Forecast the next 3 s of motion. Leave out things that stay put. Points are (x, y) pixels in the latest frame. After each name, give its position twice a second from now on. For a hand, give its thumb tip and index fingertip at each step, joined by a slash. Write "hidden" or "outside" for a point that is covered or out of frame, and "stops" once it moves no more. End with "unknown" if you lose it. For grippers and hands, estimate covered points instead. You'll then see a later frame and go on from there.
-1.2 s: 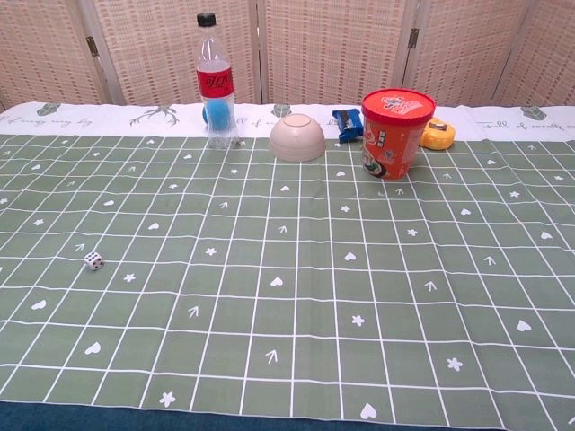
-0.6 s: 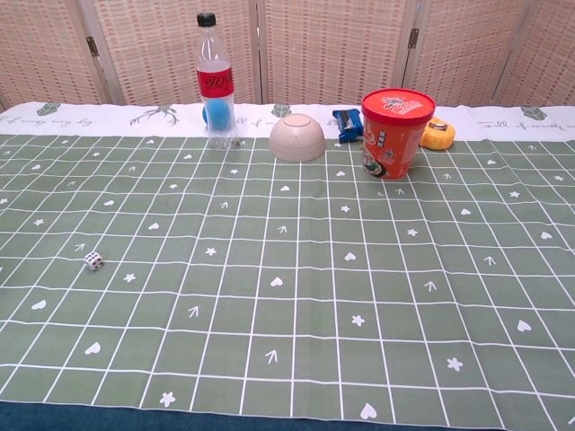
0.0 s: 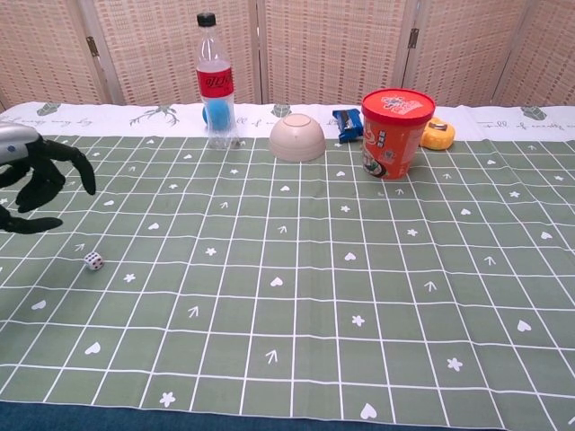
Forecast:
small white die: (94, 261) (94, 261) (94, 261) (95, 259) (105, 250) (172, 234) (257, 247)
five-fingered robot hand: (60, 222)/(92, 192) (92, 257)/(120, 229) (91, 267)/(111, 247) (92, 265)/(102, 251) (103, 256)/(110, 241) (125, 172)/(133, 94) (95, 136)/(105, 24)

